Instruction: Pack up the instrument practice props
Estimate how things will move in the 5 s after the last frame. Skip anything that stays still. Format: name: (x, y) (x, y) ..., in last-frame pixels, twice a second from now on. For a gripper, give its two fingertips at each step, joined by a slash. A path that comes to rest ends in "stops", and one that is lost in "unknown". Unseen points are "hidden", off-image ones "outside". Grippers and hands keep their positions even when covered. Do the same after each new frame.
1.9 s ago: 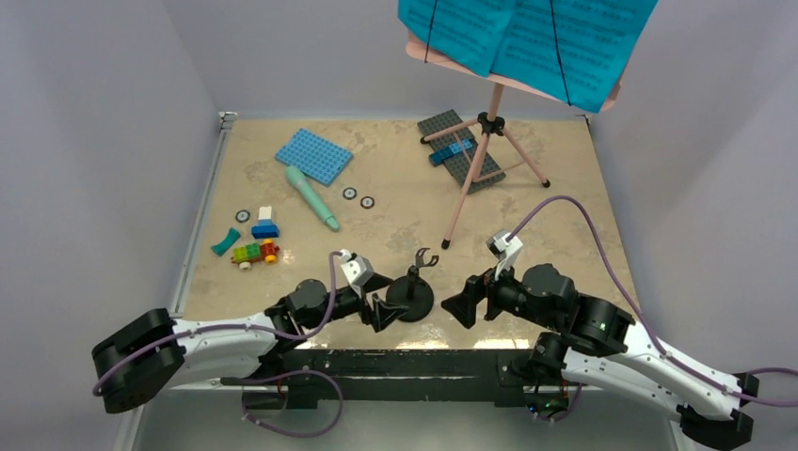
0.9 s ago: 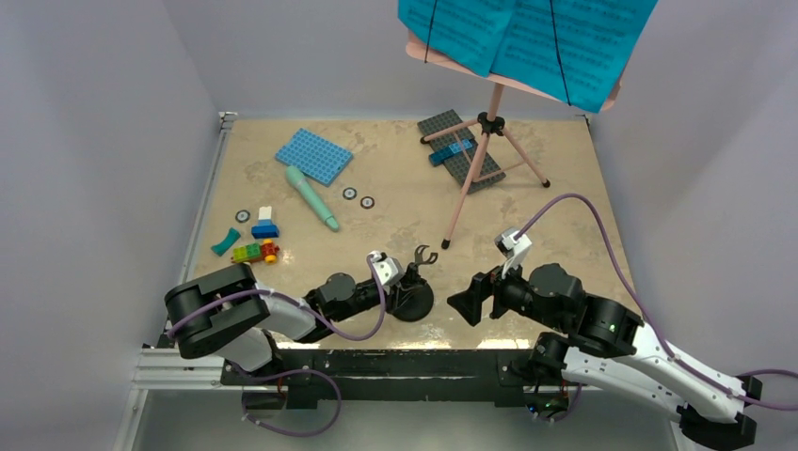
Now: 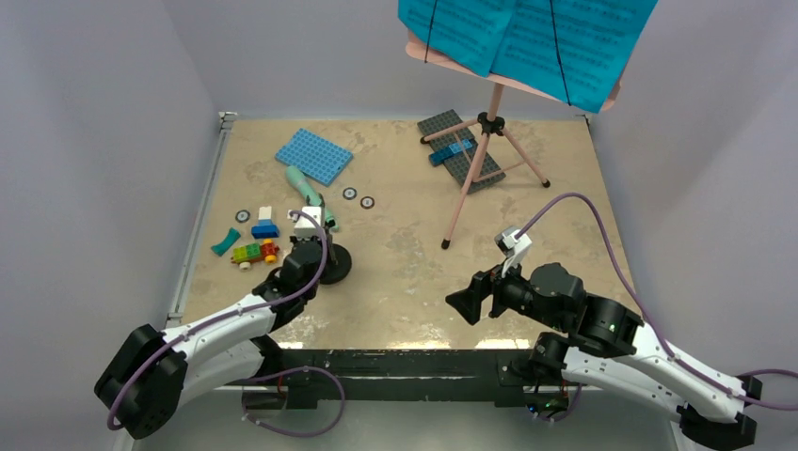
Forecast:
black microphone stand: (328, 252) (309, 239) (304, 225) stops
pink tripod music stand: (499, 100) (499, 100) (499, 100) (499, 100) (499, 100) (499, 100) (496, 98) (495, 97) (495, 97) (491, 104) (470, 113)
blue sheet music page: (572, 45) (572, 45) (572, 45) (572, 45) (572, 45) (572, 45) (568, 44) (566, 44) (566, 44) (566, 54) (550, 64)
blue sheet music page: (459, 29) (459, 29) (459, 29) (459, 29) (459, 29) (459, 29) (456, 28) (455, 27) (455, 27) (447, 37) (418, 49)
robot's left gripper: (321, 234)/(329, 234) (298, 225)/(305, 223) (293, 213)/(302, 210) (278, 226)/(303, 214) (305, 241)/(342, 235) (341, 259)/(376, 260) (349, 269)/(380, 272) (350, 272)/(381, 275) (351, 273)/(381, 276) stops
robot's right gripper: (446, 297)/(472, 278) (447, 297)/(472, 279) (451, 298)/(476, 279) (452, 300)/(477, 281) (454, 251)/(487, 248) (457, 192)/(485, 197) (453, 181)/(464, 183) (449, 187)/(468, 190) (453, 195)/(457, 196) (452, 212)/(456, 212) (430, 235)/(434, 234)

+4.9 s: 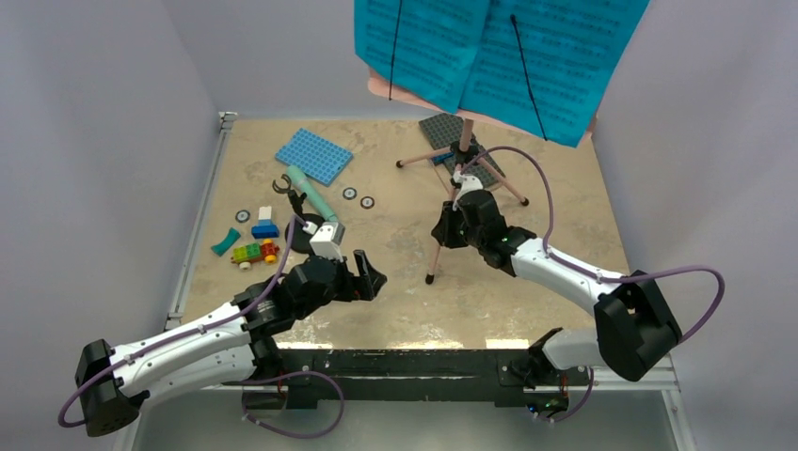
pink tripod music stand: (473, 112) (452, 118) (429, 123) (421, 124) stops
blue sheet music page: (552, 64) (529, 70) (503, 72) (495, 72) stops
blue sheet music page: (421, 49) (393, 56) (360, 63) (350, 65) stops
robot's left gripper: (355, 275)/(384, 277) (352, 278)/(381, 279) (349, 279)/(378, 279) (344, 279)/(374, 279) (338, 269)/(369, 269) (358, 216)/(382, 235) (394, 164)/(418, 186) (429, 140)/(453, 163) (433, 128)/(456, 154) (445, 125)/(470, 150) (452, 118)/(479, 143)
robot's right gripper: (433, 233)/(437, 233) (417, 246)/(421, 245) (407, 262)/(410, 260) (403, 269)/(416, 259) (437, 265)/(459, 255) (498, 233)/(522, 222) (543, 192)/(571, 178) (520, 154)/(552, 147) (505, 148)/(532, 141) (507, 147)/(535, 140) (504, 140)/(517, 136)

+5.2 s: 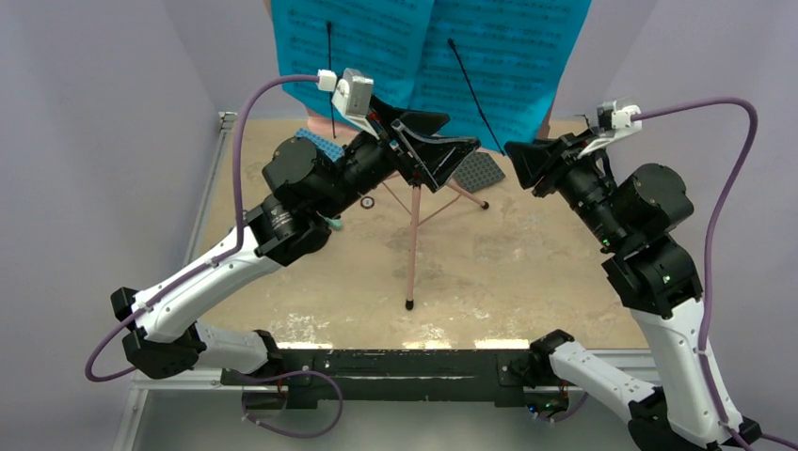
blue sheet music page: (494, 72) (494, 72) (494, 72) (493, 73) (493, 74) (497, 72) (502, 71) (503, 71) (517, 72) (572, 79) (617, 97)
robot's left gripper: (449, 116)/(478, 138) (456, 107)/(485, 124) (458, 103)/(484, 119) (468, 105)/(493, 119) (473, 91)/(492, 101) (478, 92)/(487, 97) (475, 88)/(490, 96) (484, 92)/(488, 95) (484, 96)/(484, 96) (477, 98)/(477, 98) (475, 97)/(475, 97)
robot's right gripper: (508, 141)/(519, 137) (506, 143)/(534, 135) (514, 138)/(522, 136) (520, 138)/(520, 138) (520, 138)/(520, 138) (520, 139)/(520, 139) (520, 139)/(520, 139) (519, 139)/(519, 139) (530, 142)/(530, 142) (575, 161)/(575, 161) (611, 193)/(611, 193)

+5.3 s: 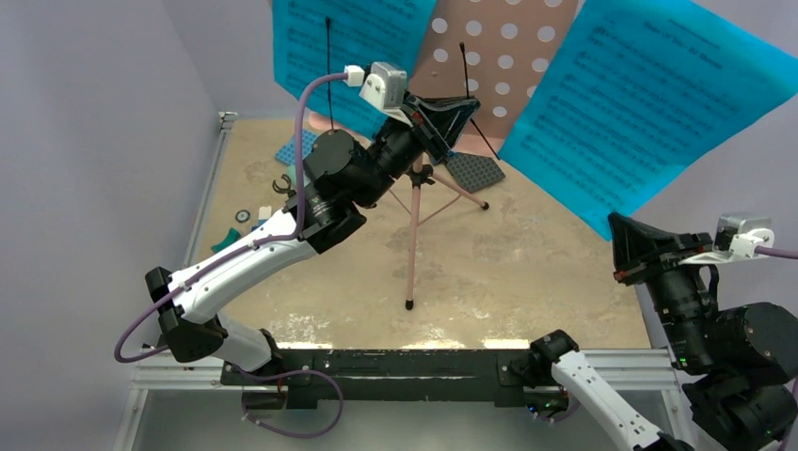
blue sheet music page: (640, 107) (674, 123) (638, 204) (580, 211) (522, 218) (552, 166) (547, 139) (529, 164) (533, 190) stops
robot's left gripper: (475, 97)/(475, 97) (472, 97)/(472, 97) (451, 114)/(485, 132) (414, 179)/(436, 199) (384, 247)/(400, 256) (373, 265)/(391, 269) (376, 268)/(397, 271) (378, 273)/(398, 275) (377, 275)/(396, 278) (375, 278)/(395, 280) (344, 268)/(367, 269)
robot's right gripper: (616, 209)/(616, 209) (648, 236)/(648, 236) (625, 245)/(625, 245) (553, 227)/(553, 227) (516, 203)/(516, 203) (542, 159)/(542, 159) (554, 124)/(554, 124) (534, 198)/(534, 198) (552, 223)/(552, 223) (551, 212)/(569, 224) (527, 199)/(547, 206)

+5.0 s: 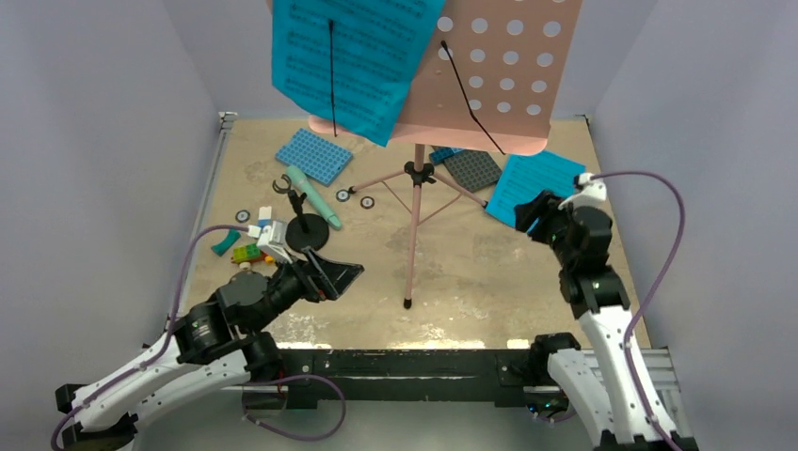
robot's left gripper: (340, 265)/(362, 266) (304, 232)/(334, 237) (262, 177)/(298, 189) (247, 136)/(288, 153) (236, 136)/(277, 154) (238, 136)/(279, 155) (252, 134)/(294, 153) (260, 128)/(306, 150) (287, 105)/(339, 122) (301, 88)/(340, 99) (328, 83)/(350, 92)
robot's right gripper: (519, 206)/(539, 212) (466, 243)/(485, 232) (419, 211)/(444, 191) (365, 140)/(407, 127) (361, 131)/(406, 127) (354, 123)/(401, 122) (348, 112)/(389, 111) (365, 104)/(368, 104) (370, 108)/(370, 108) stops

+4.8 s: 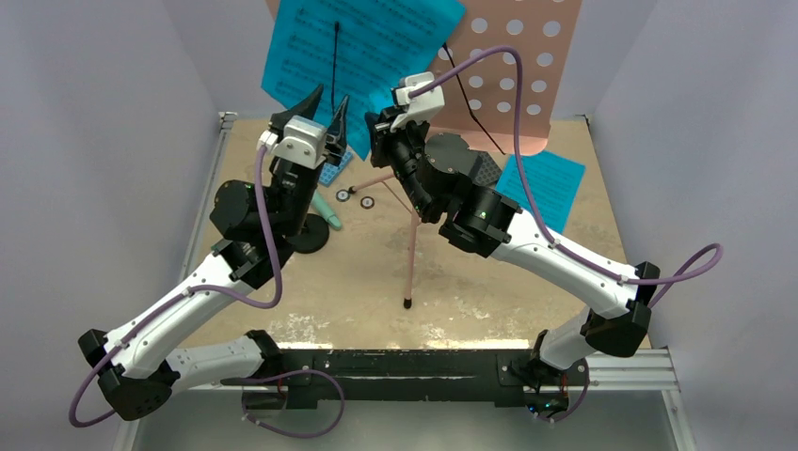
pink tripod music stand: (420, 123) (420, 123) (420, 123) (420, 123) (420, 123) (420, 123) (411, 119) stops
blue sheet music page: (357, 67) (364, 66) (364, 66) (362, 67) (362, 67) (366, 68) (358, 67) (381, 99) (425, 162) (422, 238) (436, 245)
robot's left gripper: (323, 84)/(346, 92) (337, 83)/(345, 86) (332, 85)/(332, 85) (323, 83)/(346, 92) (333, 81)/(348, 87) (341, 85)/(341, 85) (332, 95)/(332, 95) (330, 97)/(330, 97) (322, 95)/(331, 98) (275, 101)/(330, 118) (248, 147)/(296, 162)
robot's right gripper: (368, 112)/(368, 112) (370, 113)/(370, 113) (371, 113)/(371, 113) (373, 112)/(373, 112) (373, 112)/(373, 112) (374, 114)/(374, 114) (380, 111)/(380, 111) (435, 123)/(435, 123) (507, 178)/(507, 178) (482, 251)/(482, 251) (494, 242)/(494, 242)

